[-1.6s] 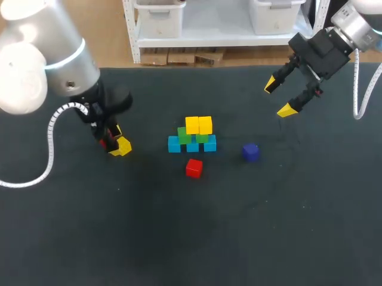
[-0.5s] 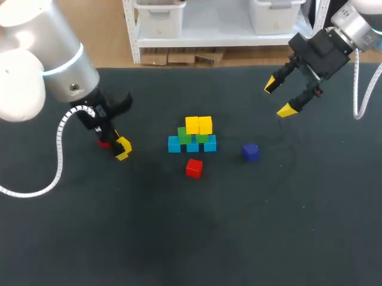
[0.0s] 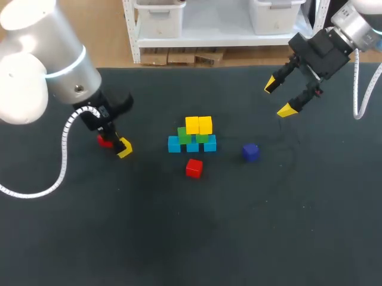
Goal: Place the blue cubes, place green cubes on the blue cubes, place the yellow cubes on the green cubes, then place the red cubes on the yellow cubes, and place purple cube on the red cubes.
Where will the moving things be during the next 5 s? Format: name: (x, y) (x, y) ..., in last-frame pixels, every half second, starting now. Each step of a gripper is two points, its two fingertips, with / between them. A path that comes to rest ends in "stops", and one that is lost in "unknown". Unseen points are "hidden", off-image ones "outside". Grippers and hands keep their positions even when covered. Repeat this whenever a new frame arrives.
yellow cube: (124, 147) (135, 140) (146, 132) (161, 126) (172, 125) (177, 125) stops
robot's left gripper: (117, 143)/(123, 155) (124, 142)/(127, 149) (140, 130)/(139, 139) (158, 120)/(156, 129) (169, 118)/(168, 127) (173, 121)/(173, 129) (175, 120)/(174, 128) stops

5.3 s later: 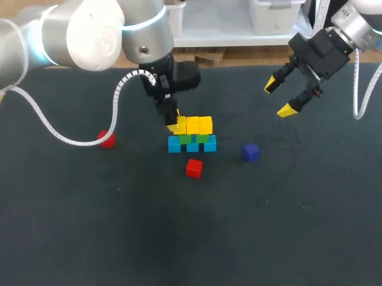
robot's left gripper: (176, 120)/(175, 128) (175, 120)/(175, 129) (176, 120)/(175, 128) (176, 120)/(175, 128) (176, 121)/(175, 129) (176, 121)/(175, 129) (176, 120)/(175, 130) (177, 113)/(175, 133) (158, 104)/(158, 123) (158, 124)/(158, 126) (164, 124)/(164, 124)

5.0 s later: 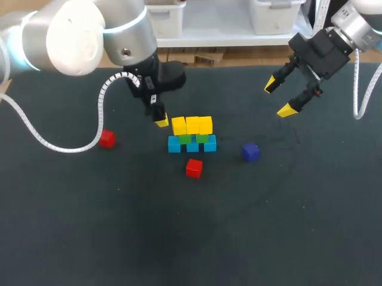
red cube: (106, 139) (106, 139) (106, 139) (106, 139) (106, 139) (106, 139) (106, 139) (106, 139) (107, 139) (110, 132) (116, 120)
robot's left gripper: (164, 124)/(164, 124) (168, 124)/(168, 124) (168, 124)/(168, 124) (168, 123)/(168, 123) (164, 122)/(164, 122) (137, 117)/(133, 132) (110, 123)/(96, 150) (109, 122)/(94, 148) (109, 124)/(97, 142) (109, 132)/(103, 140) (111, 120)/(107, 128)

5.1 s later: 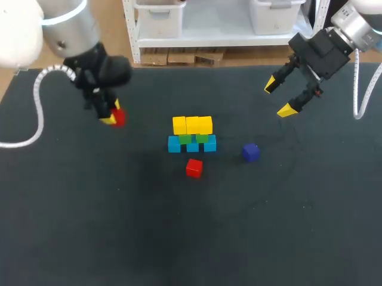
red cube: (117, 117) (142, 107) (162, 109) (183, 112) (186, 114) stops
robot's left gripper: (116, 112)/(113, 121) (140, 101)/(139, 111) (168, 108)/(168, 118) (183, 107)/(183, 117) (183, 109)/(183, 118) stops

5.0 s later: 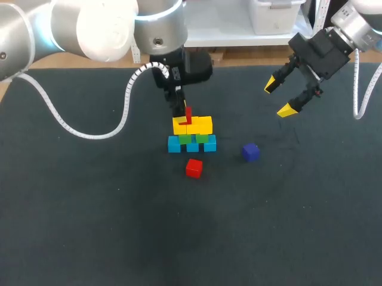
robot's left gripper: (182, 111)/(182, 119) (182, 110)/(182, 121) (185, 91)/(183, 117) (157, 95)/(152, 125) (109, 111)/(107, 141) (80, 124)/(75, 156) stops
robot's right gripper: (279, 114)/(268, 92) (279, 114)/(268, 92) (279, 114)/(268, 92) (279, 114)/(268, 92) (279, 114)/(268, 92) (279, 114)/(268, 92) (279, 114)/(268, 92) (279, 114)/(268, 92) (279, 114)/(268, 92) (264, 115)/(255, 91) (246, 146)/(243, 120)

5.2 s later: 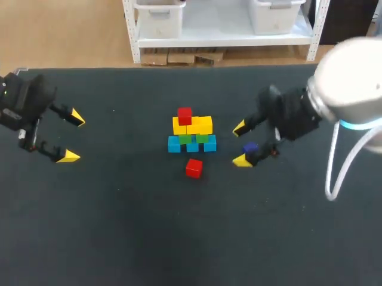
red cube: (194, 169) (194, 169) (194, 169) (194, 169) (194, 169) (194, 169) (199, 155) (204, 137) (207, 127) (209, 120) (207, 116)
robot's right gripper: (237, 161)/(237, 134) (219, 180)/(224, 150) (203, 179)/(209, 152) (196, 180)/(202, 153) (194, 181)/(199, 158) (194, 173)/(196, 164) (195, 175)/(195, 165) (207, 142)/(203, 133) (211, 125)/(209, 116) (209, 124)/(208, 114) (208, 117)/(207, 108)

